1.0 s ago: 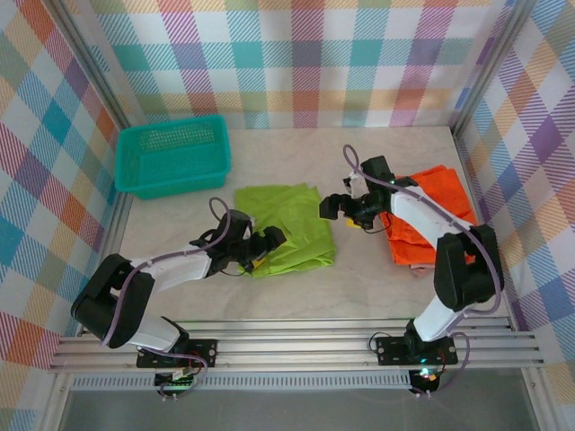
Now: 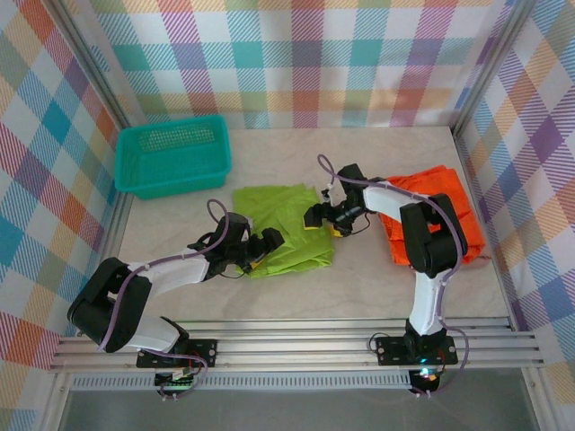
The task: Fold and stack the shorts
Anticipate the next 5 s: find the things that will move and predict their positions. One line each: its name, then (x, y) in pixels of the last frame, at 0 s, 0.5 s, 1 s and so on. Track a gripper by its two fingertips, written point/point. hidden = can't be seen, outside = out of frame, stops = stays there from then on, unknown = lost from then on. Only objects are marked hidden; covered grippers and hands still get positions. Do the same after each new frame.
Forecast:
lime green shorts: (283, 228) (282, 228) (282, 228) (288, 229) (320, 222) (354, 211) (382, 204) (402, 204) (422, 204) (433, 208) (436, 211)
robot's left gripper: (262, 258)/(281, 243) (262, 258)/(282, 242) (262, 257)/(282, 242) (250, 253)/(270, 237) (236, 247)/(257, 230) (238, 250)/(260, 233) (240, 247)/(261, 230) stops
robot's right gripper: (306, 227)/(325, 234) (301, 228)/(318, 234) (303, 230)/(313, 234) (312, 234)/(314, 234) (339, 210)/(341, 210) (369, 204)/(371, 203) (384, 188)/(386, 187) (426, 180)/(429, 179) (453, 183)/(456, 182) (469, 187)/(508, 185) (404, 173)/(431, 188)

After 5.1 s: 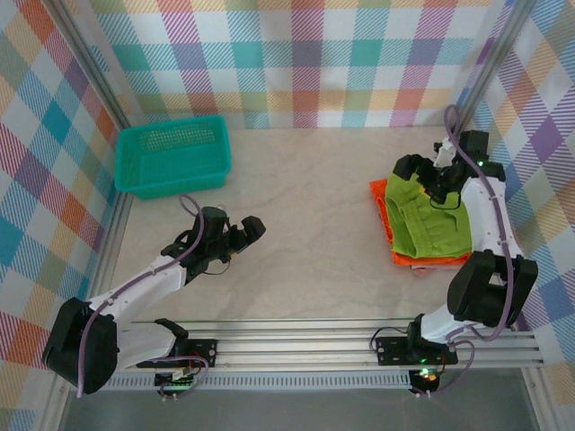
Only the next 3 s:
lime green shorts: (436, 211) (434, 212) (435, 212) (437, 211) (440, 206) (442, 203) (444, 201)
orange shorts: (429, 216) (429, 216) (429, 216) (429, 216) (433, 211) (435, 208) (438, 206)
robot's left gripper: (239, 244)/(261, 227) (236, 243)/(258, 226) (215, 234)/(242, 219) (166, 223)/(200, 214) (162, 230)/(193, 219) (171, 219)/(201, 211) (174, 216)/(205, 210)
robot's right gripper: (396, 172)/(419, 188) (379, 187)/(392, 207) (380, 174)/(398, 188) (369, 210)/(395, 210) (371, 208)/(400, 204) (376, 204)/(405, 201) (376, 203)/(405, 200)

